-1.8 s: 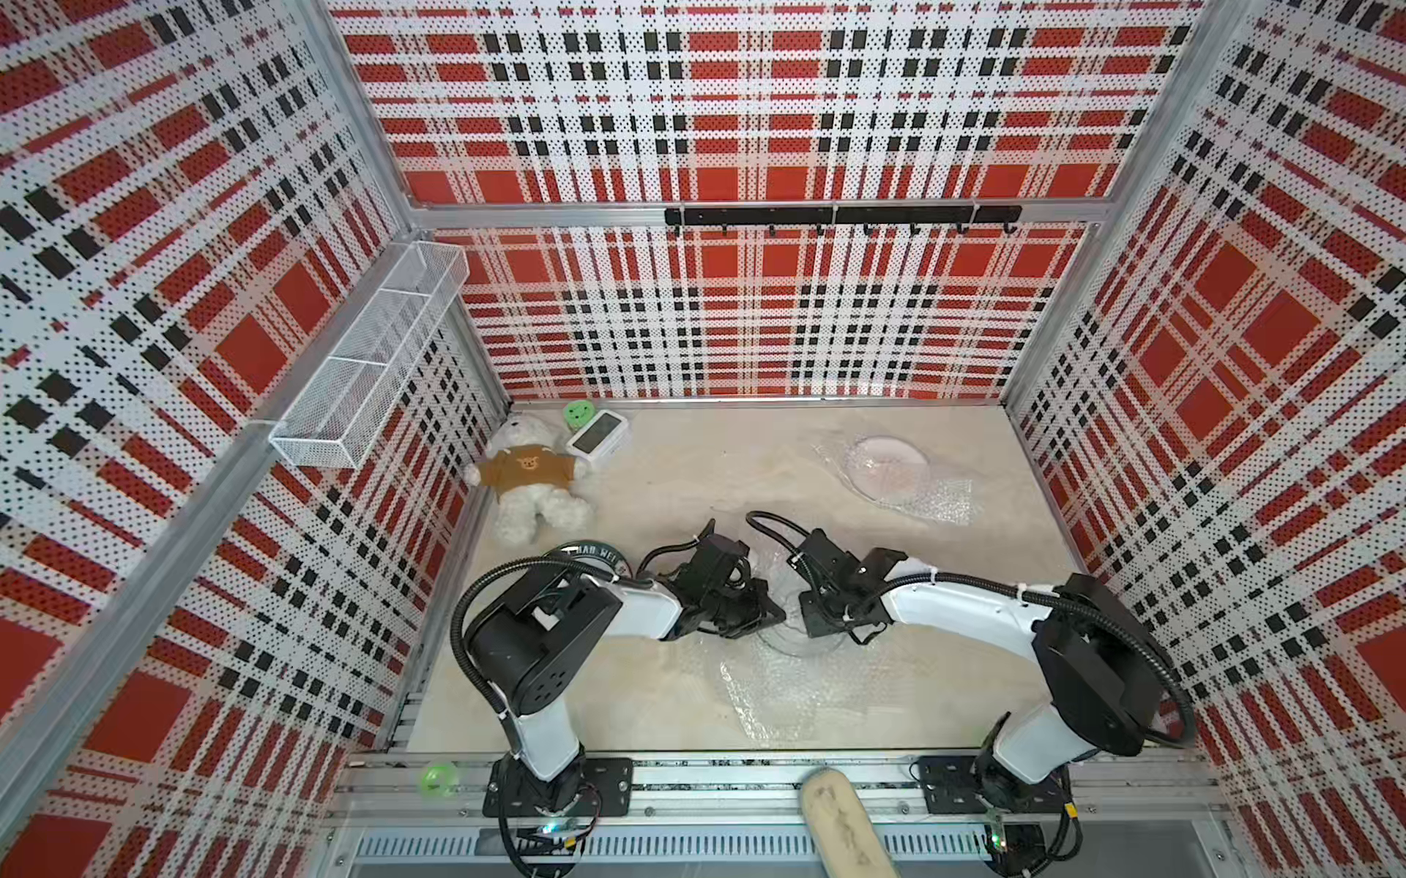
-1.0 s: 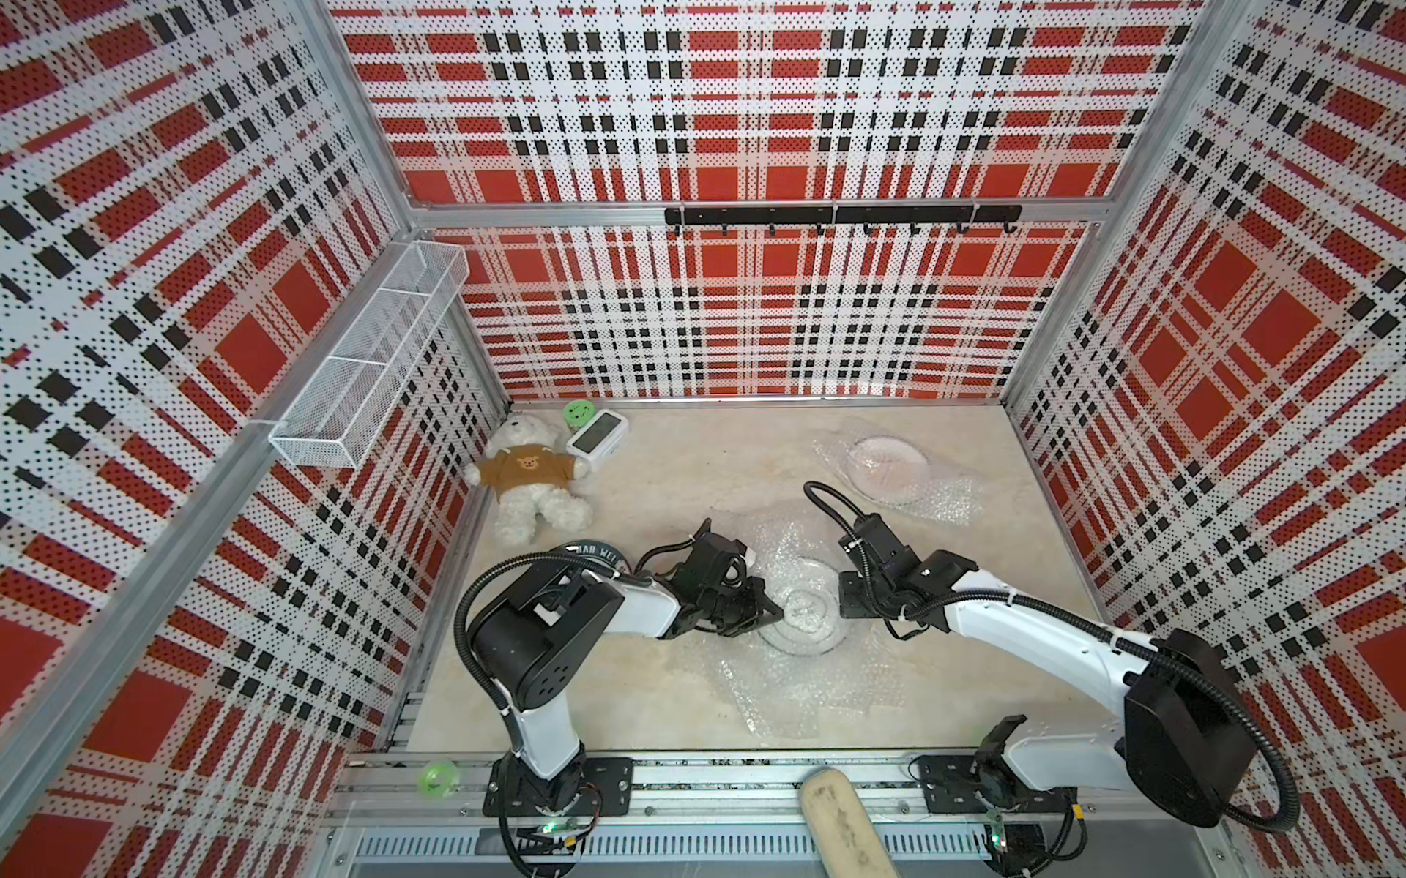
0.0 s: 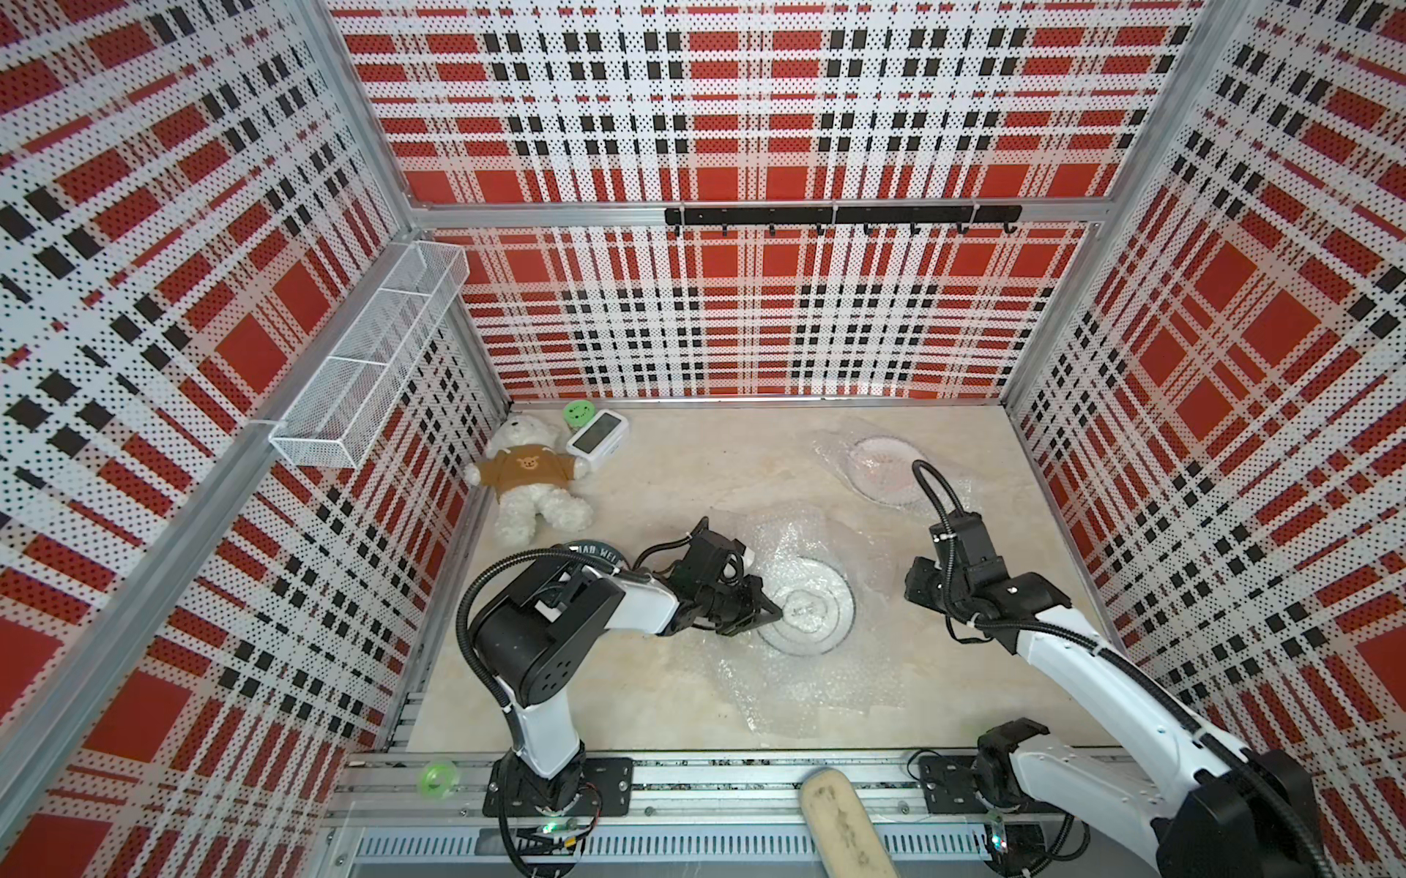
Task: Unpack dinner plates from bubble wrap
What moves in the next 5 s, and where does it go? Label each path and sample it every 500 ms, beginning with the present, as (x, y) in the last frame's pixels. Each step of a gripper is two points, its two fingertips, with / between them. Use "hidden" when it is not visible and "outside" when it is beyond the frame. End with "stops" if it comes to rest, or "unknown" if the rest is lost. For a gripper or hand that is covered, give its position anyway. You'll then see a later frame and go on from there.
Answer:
white plate with thin dark rim: (804, 606) (804, 606) (804, 606) (804, 606) (804, 606) (804, 605) (803, 598) (807, 569) (812, 540) (826, 497) (837, 497)
clear bubble wrap sheet: (808, 621) (808, 621) (808, 621) (808, 621) (808, 621) (808, 621) (807, 618) (810, 603) (813, 588) (816, 567) (823, 561)
robot's left gripper: (779, 614)/(780, 614) (779, 614)/(780, 614) (779, 614)/(780, 614) (778, 614)/(779, 614) (778, 614)/(779, 614) (777, 615)/(779, 614) (779, 614)/(780, 613) (772, 578)/(793, 573) (708, 588)/(749, 596) (745, 589)/(793, 618) (719, 535)/(771, 541)
robot's right gripper: (907, 577)/(928, 584) (831, 564)/(859, 564) (848, 584)/(888, 593) (860, 553)/(904, 559) (836, 590)/(862, 592) (838, 596)/(853, 597) (839, 591)/(843, 592) (844, 578)/(847, 578) (860, 524)/(862, 525) (874, 490)/(876, 491) (898, 487)/(899, 489)

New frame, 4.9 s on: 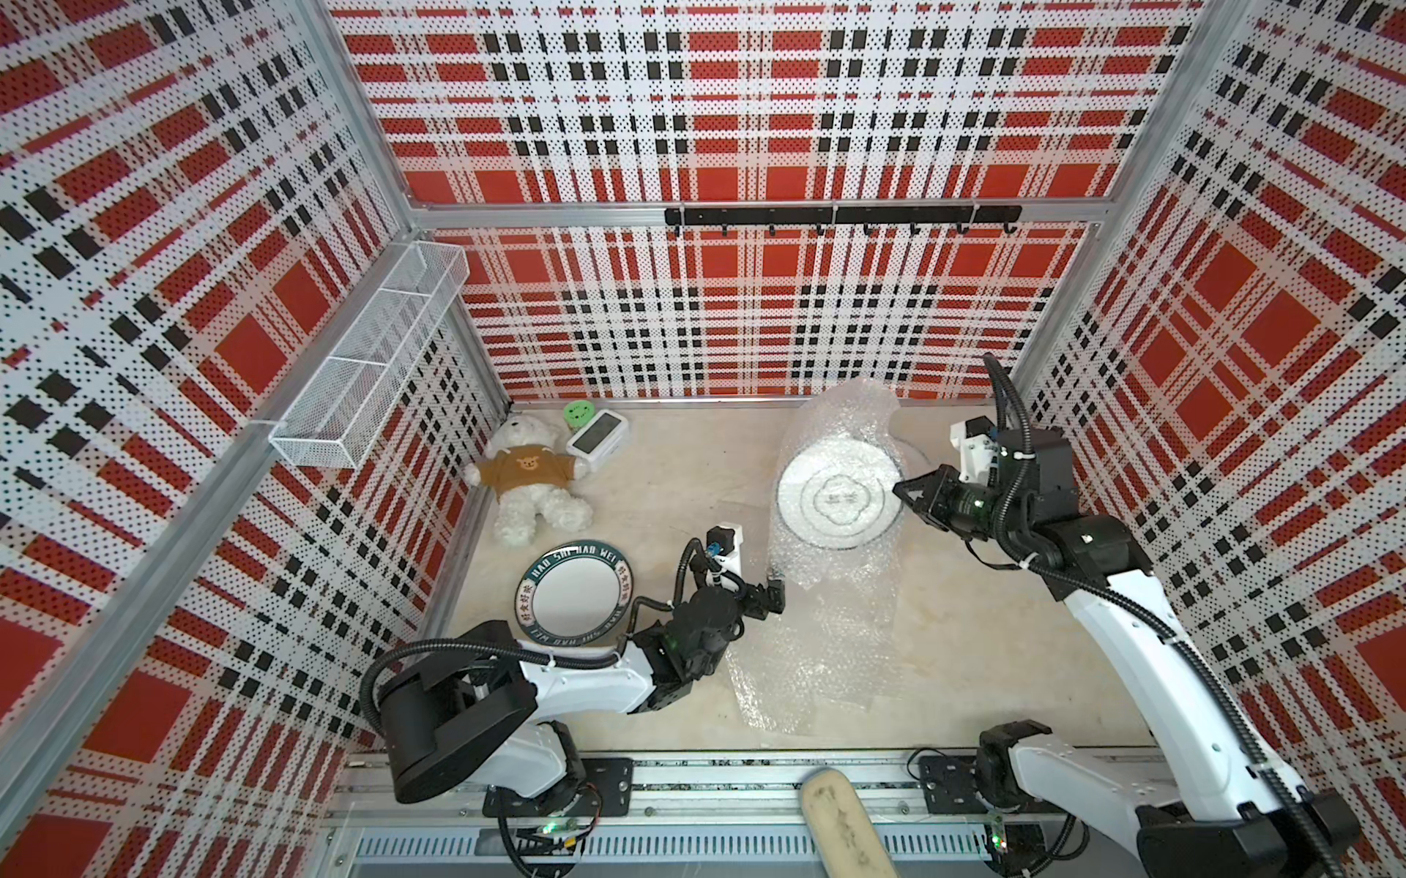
white plate with thin dark rim: (839, 492) (820, 531) (800, 570) (795, 586) (791, 600) stops
clear bubble wrap sheet: (824, 558) (816, 582) (807, 607) (806, 612) (806, 614) (806, 615) (807, 613) (813, 607) (829, 607) (842, 612) (846, 612)
robot's left gripper: (729, 541)/(782, 551) (697, 486)/(706, 486) (776, 519)/(778, 520) (785, 551)/(787, 552) (784, 578)/(786, 579) (799, 600)/(801, 602) (803, 600)/(804, 602) (774, 574)/(817, 611) (745, 557)/(792, 576) (750, 592)/(799, 610) (764, 610)/(808, 635)
robot's right gripper: (895, 488)/(897, 489) (886, 504)/(888, 505) (839, 551)/(841, 552) (827, 585)/(830, 586) (835, 540)/(867, 550) (780, 562)/(808, 567) (788, 581)/(789, 581) (843, 542)/(843, 542) (919, 567)/(926, 572) (940, 554)/(976, 584) (929, 530)/(974, 557)

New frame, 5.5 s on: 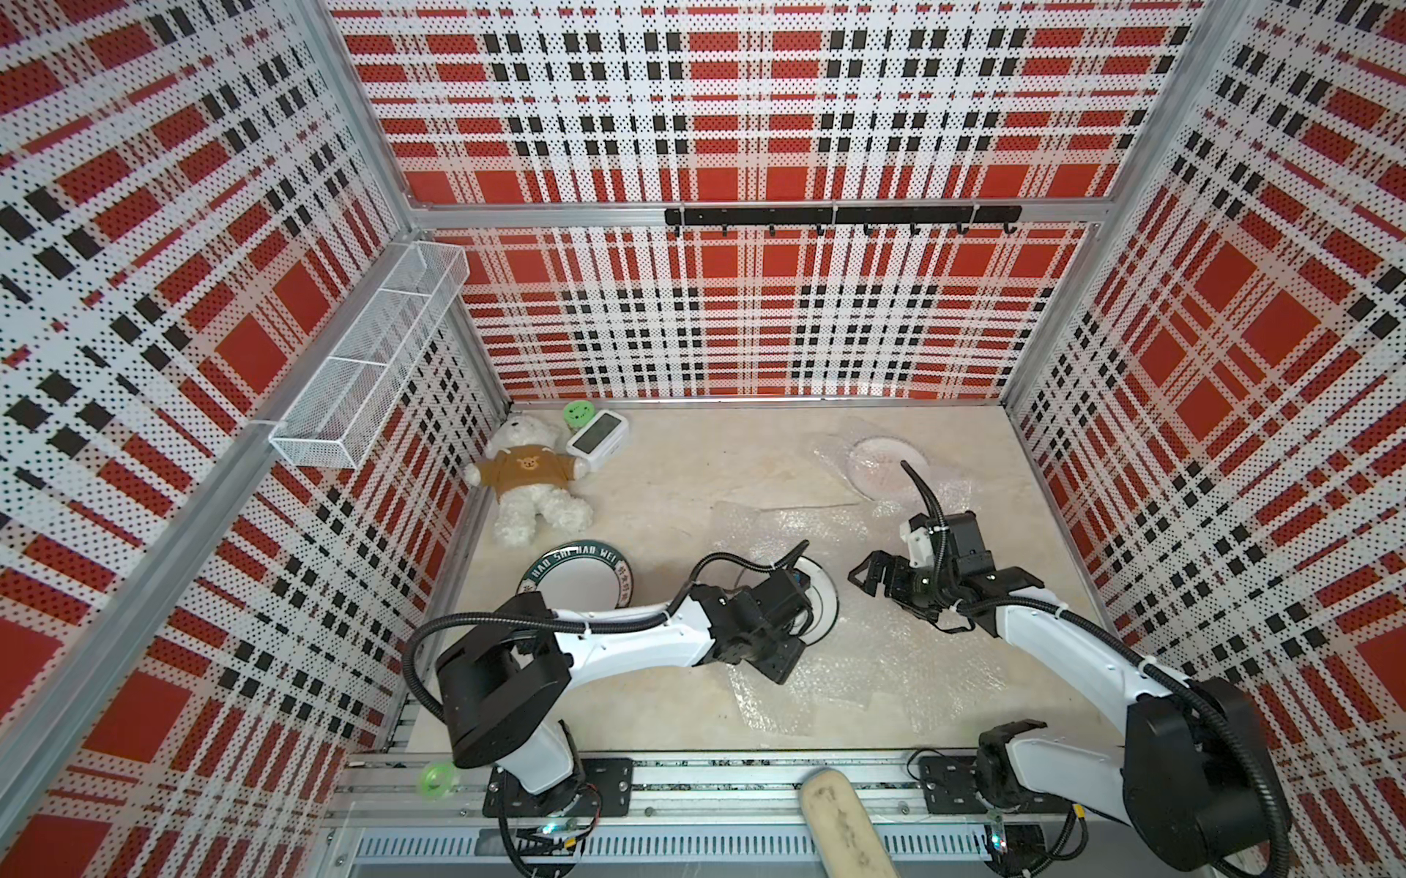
robot's left gripper: (764, 637)/(796, 661) (771, 639)/(789, 654) (771, 638)/(772, 639) (741, 624)/(743, 624) (681, 629)/(693, 625) (656, 589)/(691, 579) (725, 598)/(767, 605) (703, 625)/(744, 627) (703, 628)/(743, 630) (699, 617)/(737, 610) (706, 578)/(750, 573)
robot's right gripper: (849, 576)/(889, 596) (841, 574)/(880, 595) (841, 563)/(880, 584) (840, 555)/(879, 575) (840, 558)/(879, 577) (842, 578)/(884, 590) (845, 600)/(879, 606) (862, 600)/(867, 601) (873, 551)/(877, 552) (848, 546)/(868, 549) (832, 516)/(870, 524)

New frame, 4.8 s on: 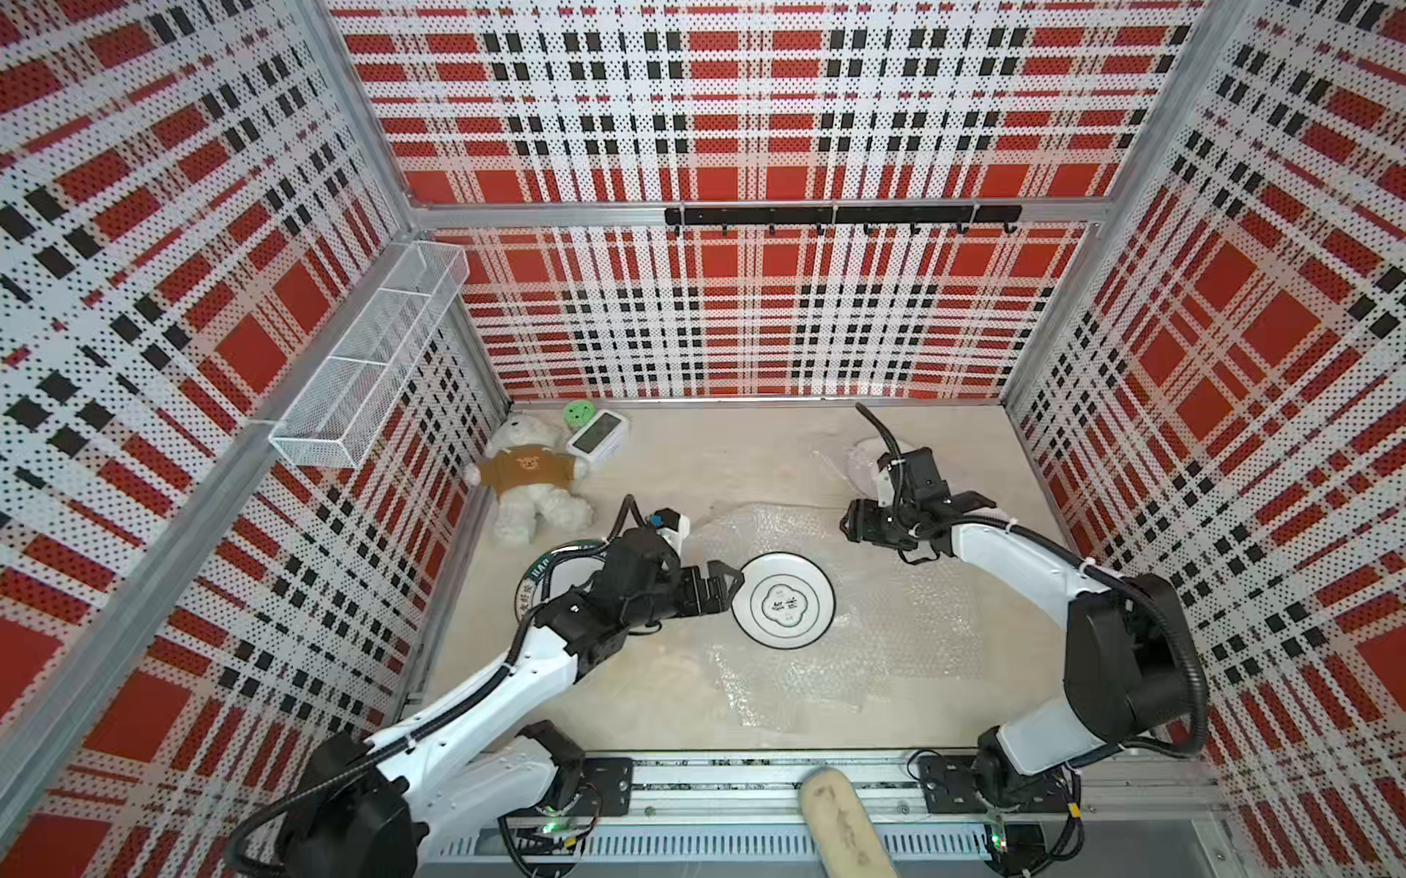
white plate with thin dark rim: (784, 599) (784, 599) (784, 599) (785, 599) (787, 591) (732, 560) (639, 542) (580, 568) (575, 587) stops
robot's left gripper: (698, 584)/(743, 578) (723, 595)/(758, 586) (727, 603)/(750, 594) (735, 603)/(744, 599) (739, 592)/(741, 591) (708, 565)/(711, 563) (597, 567)/(599, 564) (546, 607)/(546, 603) (543, 619)/(544, 615) (543, 617)/(543, 613) (539, 629)/(545, 601)
robot's right gripper: (839, 525)/(871, 531) (831, 541)/(872, 550) (830, 557)/(868, 567) (830, 559)/(867, 569) (829, 560)/(867, 570) (825, 553)/(863, 564) (801, 546)/(834, 557) (766, 581)/(796, 585) stops

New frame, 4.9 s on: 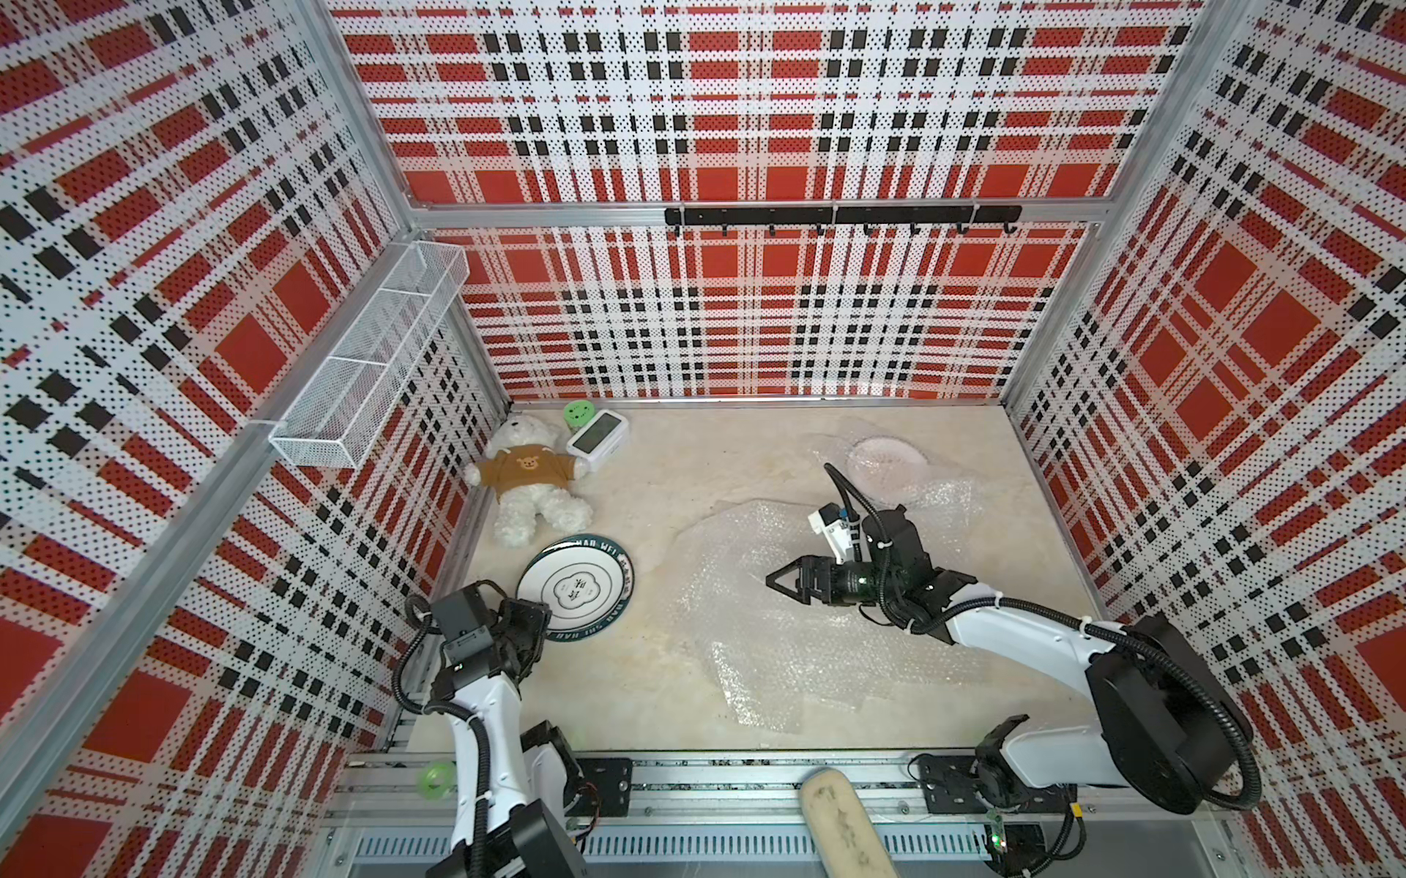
robot's left gripper: (540, 626)/(545, 604) (538, 634)/(551, 593) (621, 558)/(665, 535) (718, 598)/(766, 598) (724, 615)/(768, 614) stops
robot's right gripper: (767, 582)/(794, 586) (769, 583)/(797, 585) (822, 540)/(858, 551) (865, 569)/(912, 586) (844, 612)/(887, 615) (870, 593)/(883, 595) (853, 605)/(877, 605) (863, 604)/(879, 605) (872, 604)/(874, 604) (852, 620)/(889, 619) (870, 626)/(906, 627)

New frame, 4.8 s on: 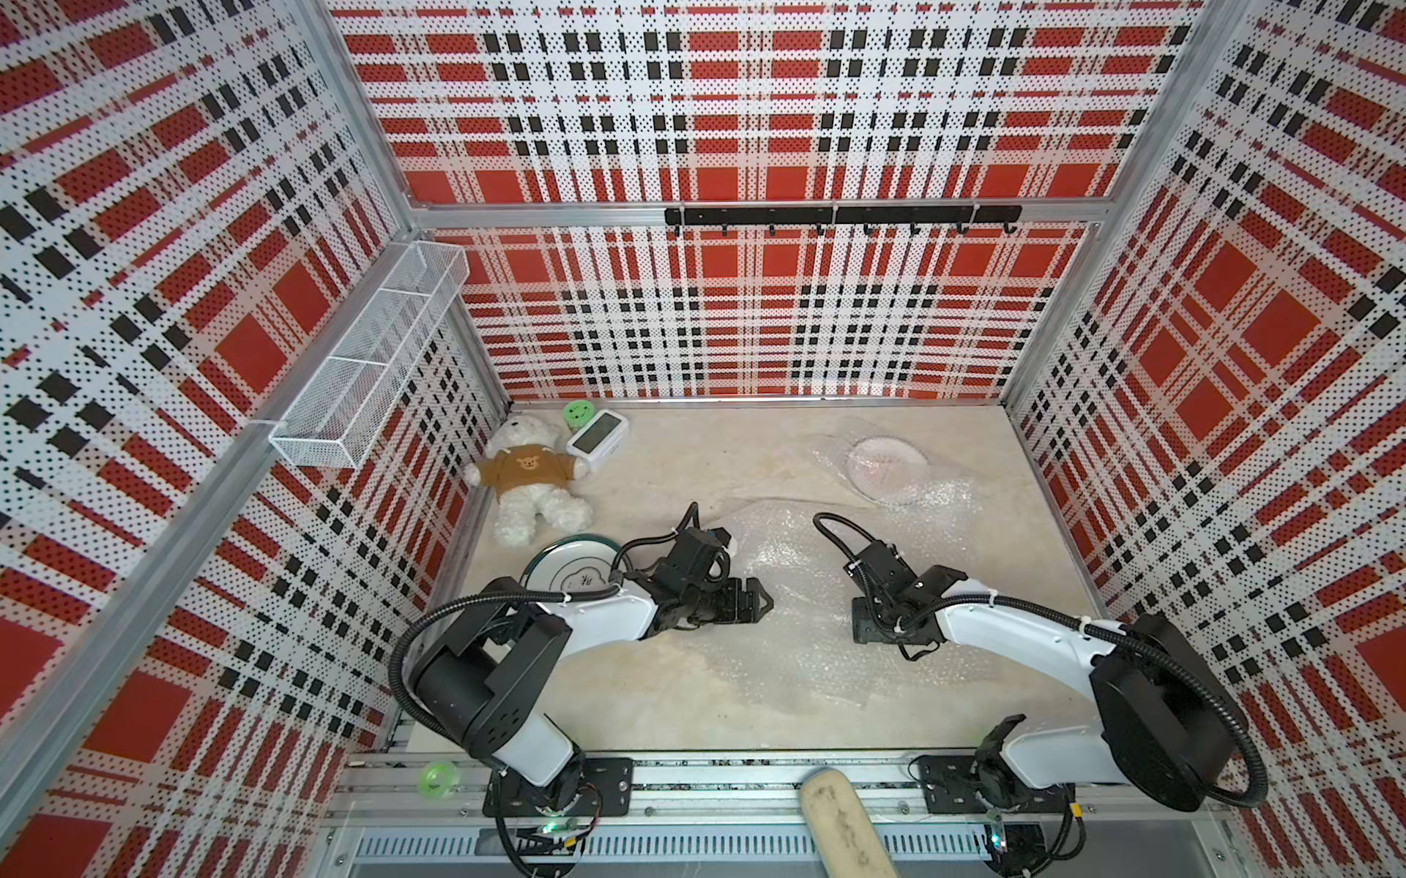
clear bubble wrap sheet: (846, 601) (840, 601) (826, 605) (810, 610) (799, 612) stops
robot's left gripper: (731, 608)/(770, 605) (731, 608)/(769, 604) (731, 607)/(769, 603) (734, 611)/(770, 605) (672, 545)/(711, 534) (628, 550)/(669, 530) (695, 545)/(739, 543) (781, 608)/(828, 613) (760, 610)/(802, 603) (756, 606)/(792, 590) (756, 584)/(789, 568)
robot's right gripper: (861, 625)/(900, 626) (887, 620)/(906, 622) (919, 602)/(921, 602) (908, 552)/(909, 552) (784, 542)/(785, 542) (727, 558)/(748, 559) (809, 477)/(845, 485) (893, 519)/(931, 548) (884, 498)/(917, 527) (898, 462)/(926, 490) (909, 469)/(933, 498)

